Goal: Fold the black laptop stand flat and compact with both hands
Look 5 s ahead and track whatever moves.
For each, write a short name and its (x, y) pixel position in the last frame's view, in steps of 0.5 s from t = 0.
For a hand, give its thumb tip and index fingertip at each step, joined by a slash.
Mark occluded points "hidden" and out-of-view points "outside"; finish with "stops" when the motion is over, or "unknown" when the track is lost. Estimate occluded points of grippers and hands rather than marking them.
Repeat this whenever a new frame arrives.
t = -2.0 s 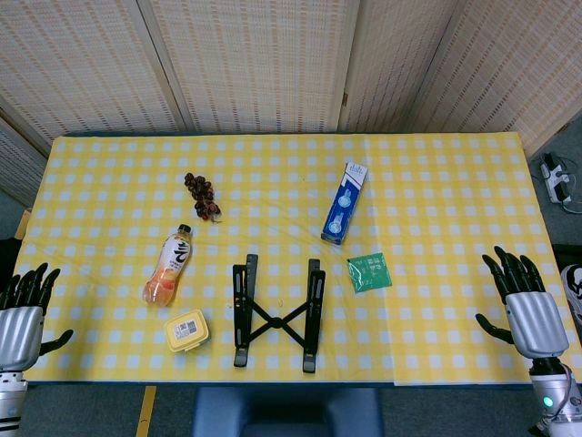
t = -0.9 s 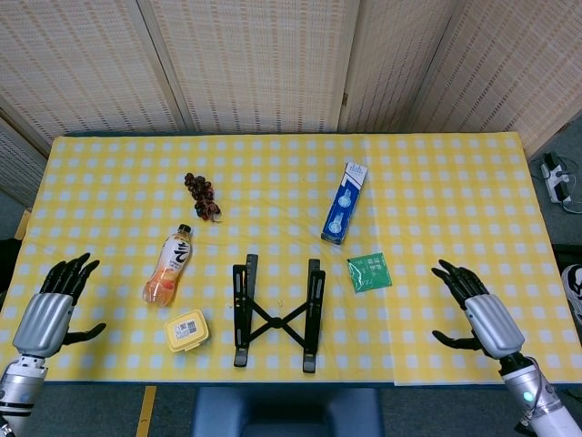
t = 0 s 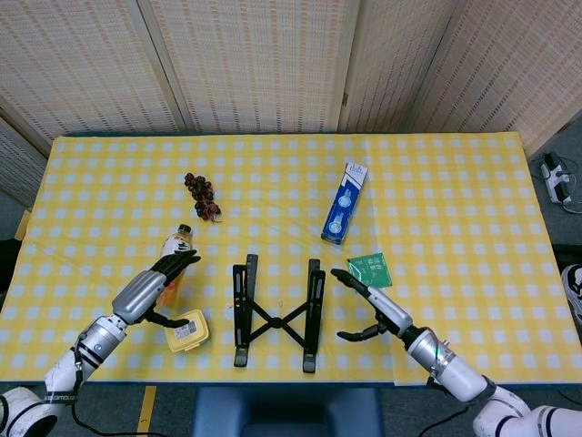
black laptop stand: (278, 314) (277, 314) (276, 318) (273, 321) (271, 322) (271, 323) (271, 324) (272, 324) (273, 324) (275, 322) (278, 320)
left robot hand: (188, 321)/(200, 258) (190, 324)/(202, 260) (204, 336)/(219, 273) (219, 352)/(238, 301) (228, 354)/(241, 323) (230, 353)/(239, 333) (231, 352)/(238, 336) (231, 352)/(238, 336) (232, 352)/(240, 335) (236, 346)/(245, 328) (238, 342)/(246, 325)
right robot hand: (337, 334)/(331, 271) (311, 332)/(305, 270) (313, 354)/(296, 286) (317, 378)/(288, 306) (320, 391)/(287, 317) (318, 400)/(284, 327) (315, 398)/(282, 329) (315, 388)/(288, 331) (318, 389)/(290, 336) (317, 394)/(290, 336) (316, 393)/(289, 330)

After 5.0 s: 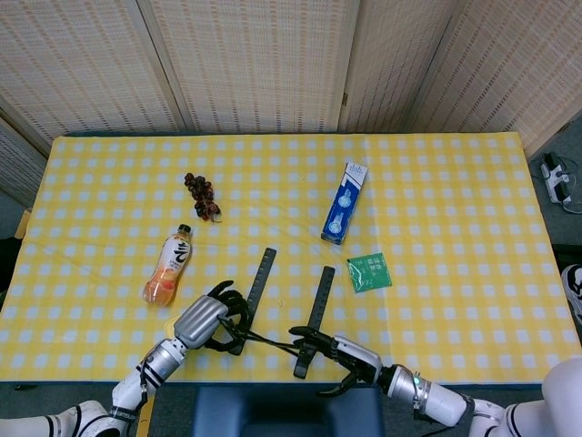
left robot hand: (238, 342)/(246, 325) (235, 340)/(245, 319) (234, 339)/(243, 320) (234, 340)/(242, 325) (232, 340)/(244, 318) (227, 337)/(240, 309) (217, 328)/(233, 282) (214, 313)/(230, 268) (224, 296)/(248, 254) (238, 285)/(267, 244) (246, 279)/(275, 238)
right robot hand: (316, 393)/(289, 330) (312, 383)/(284, 316) (312, 383)/(284, 315) (316, 387)/(286, 318) (315, 387)/(288, 316) (307, 368)/(290, 300) (311, 346)/(299, 278) (341, 300)/(347, 233) (351, 306)/(341, 263) (342, 329)/(325, 306) (331, 333)/(313, 311)

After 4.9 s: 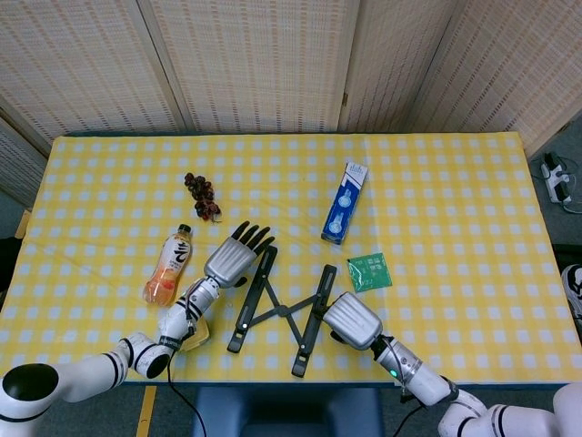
left robot hand: (246, 279)/(275, 238) (248, 280)/(276, 239) (250, 282)/(277, 240) (252, 285)/(278, 243) (258, 292)/(283, 249) (263, 295)/(288, 251) (255, 288)/(277, 242) (238, 279)/(256, 230) (228, 275)/(244, 225) (224, 273)/(239, 223) (219, 269)/(233, 218)
right robot hand: (331, 333)/(314, 311) (328, 329)/(309, 307) (323, 328)/(303, 309) (319, 327)/(297, 307) (311, 326)/(290, 305) (305, 324)/(283, 304) (302, 325)/(278, 307) (289, 331)/(265, 316) (284, 331)/(258, 318) (280, 327)/(260, 314) (273, 322)/(257, 309)

